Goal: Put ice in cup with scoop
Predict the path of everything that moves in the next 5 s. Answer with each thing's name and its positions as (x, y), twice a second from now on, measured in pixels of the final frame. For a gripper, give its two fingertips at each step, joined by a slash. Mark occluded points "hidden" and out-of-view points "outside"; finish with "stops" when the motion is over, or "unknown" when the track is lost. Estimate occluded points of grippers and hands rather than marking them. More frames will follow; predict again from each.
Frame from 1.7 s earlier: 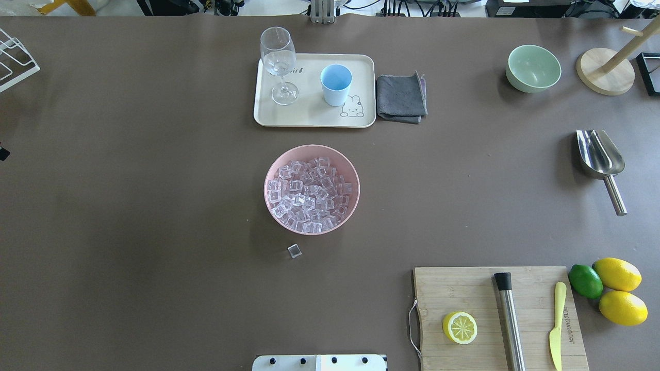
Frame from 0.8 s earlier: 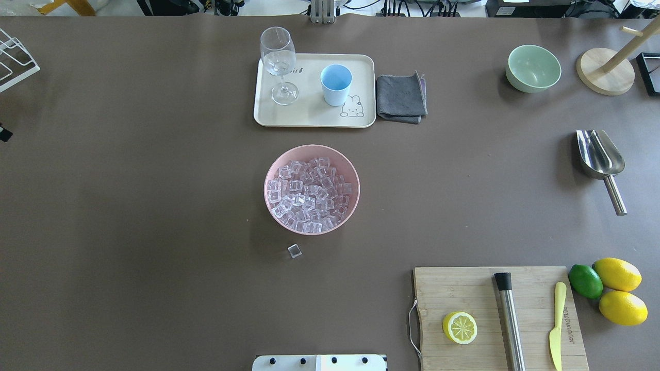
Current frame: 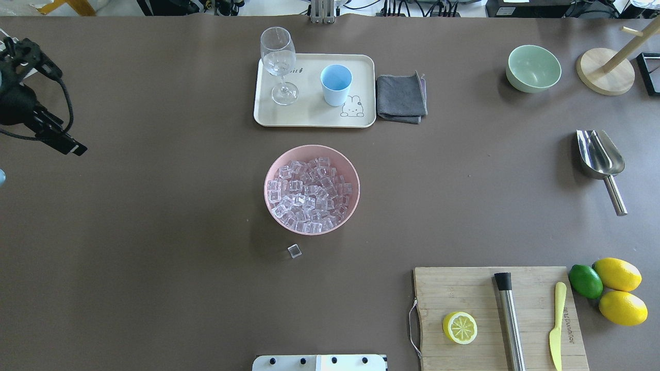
robot's left gripper: (63, 128)/(83, 151) (126, 151)/(135, 182) (151, 157)/(156, 193) (173, 169)/(174, 205) (198, 184)/(196, 220) (217, 186)/(215, 222) (240, 192)/(238, 229) (250, 194)/(249, 231) (259, 192)/(259, 229) (264, 190)/(264, 227) (264, 190)/(264, 227)
robot's right gripper: outside outside outside (658, 167)/outside (632, 172)/outside (612, 186)/(651, 188) (600, 194)/(635, 196) (602, 200)/(630, 201) (604, 202)/(625, 202) (606, 203)/(615, 203) (605, 199)/(613, 198)

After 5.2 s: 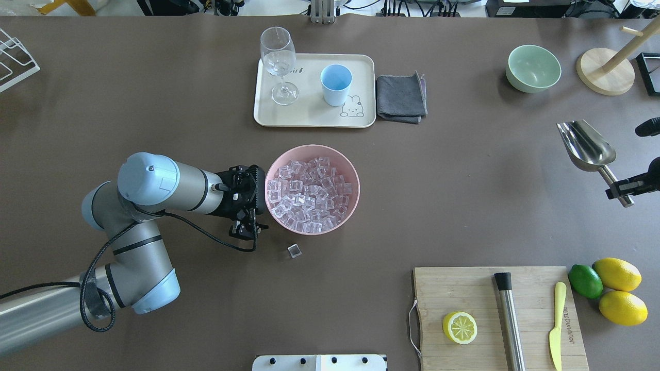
metal scoop: (592, 155) (578, 130) (569, 124) (558, 120) (510, 119) (469, 139) (440, 145) (409, 150) (377, 156) (358, 161) (347, 171)
robot's right gripper: (616, 186)/(624, 183) (617, 167)/(624, 162) (607, 155)/(612, 147) (594, 139)/(599, 130) (557, 141)/(558, 130) (528, 148)/(528, 137) (488, 152)/(487, 140) (456, 155)/(455, 144) (436, 148)/(435, 137) (413, 153)/(411, 143) (398, 162)/(397, 151)

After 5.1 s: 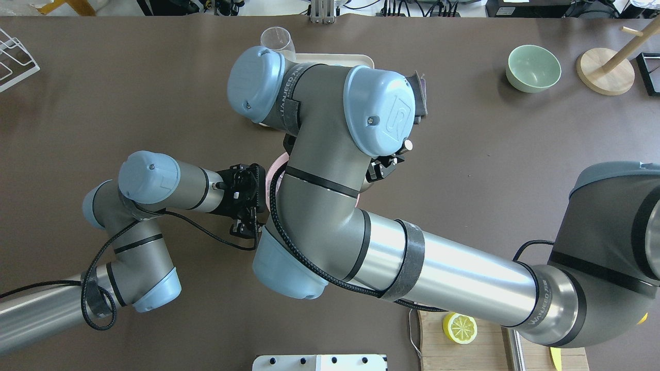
metal scoop: (345, 173) (340, 178) (335, 182) (334, 186) (332, 190) (336, 183) (340, 177) (343, 172) (342, 170) (341, 169) (343, 161)
small heap of clear ice cubes: hidden hidden hidden hidden (290, 187) (294, 181) (298, 176) (301, 172) (303, 171) (304, 170) (308, 161)
robot's right gripper: (397, 163)/(396, 153) (389, 168)/(387, 158) (383, 168)/(381, 158) (380, 169)/(378, 159) (383, 175)/(382, 165) (386, 177)/(384, 168) (392, 177)/(391, 168) (391, 176)/(391, 167) (387, 176)/(387, 168) stops

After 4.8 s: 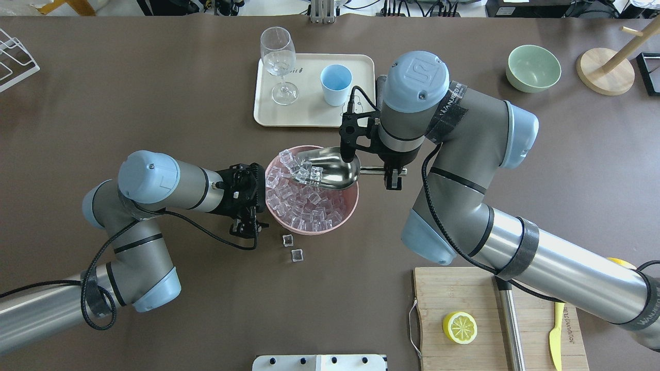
metal scoop: (340, 168) (348, 147) (369, 104) (381, 71) (388, 57) (388, 65) (386, 63) (378, 63) (372, 63) (370, 63) (424, 61)
small heap of clear ice cubes: (304, 170) (316, 142) (346, 98) (363, 67) (371, 55) (373, 68) (363, 66) hidden hidden hidden (334, 82)
robot's left gripper: (264, 189)/(264, 225) (264, 189)/(264, 225) (264, 188)/(264, 225) (263, 187)/(263, 224) (245, 180)/(245, 216) (212, 170)/(212, 206) (193, 167)/(203, 199) (150, 170)/(167, 196) (52, 127)/(80, 142) outside outside
robot's right gripper: (384, 183)/(385, 175) (394, 172)/(395, 164) (416, 138)/(419, 130) (425, 97)/(430, 89) (428, 88)/(433, 81) (433, 89)/(437, 82) (427, 84)/(431, 77) (419, 94)/(422, 86) (422, 88)/(425, 80) (432, 80)/(435, 72) (480, 70)/(484, 62)

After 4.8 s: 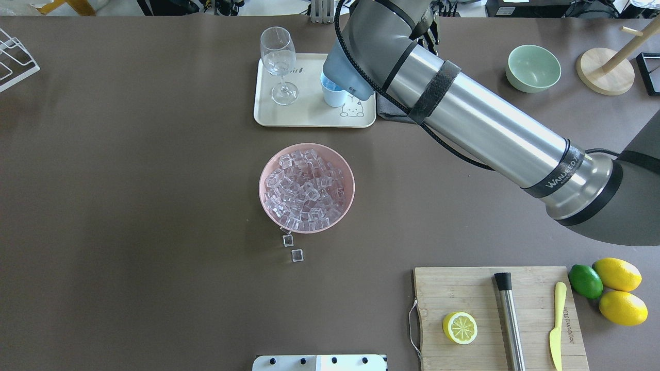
metal scoop: (376, 60) (521, 65) (588, 95) (645, 126) (635, 134) (625, 141) (615, 149) (613, 153) (609, 158) (605, 160) (603, 160)
robot's right gripper: (452, 71)/(456, 62) (565, 98)/(572, 90) (646, 161)/(657, 158) outside (651, 188)/outside (619, 191)/(627, 191) (616, 195)/(624, 195) (613, 198)/(621, 199) (609, 199)/(619, 200) (616, 190)/(651, 191) outside

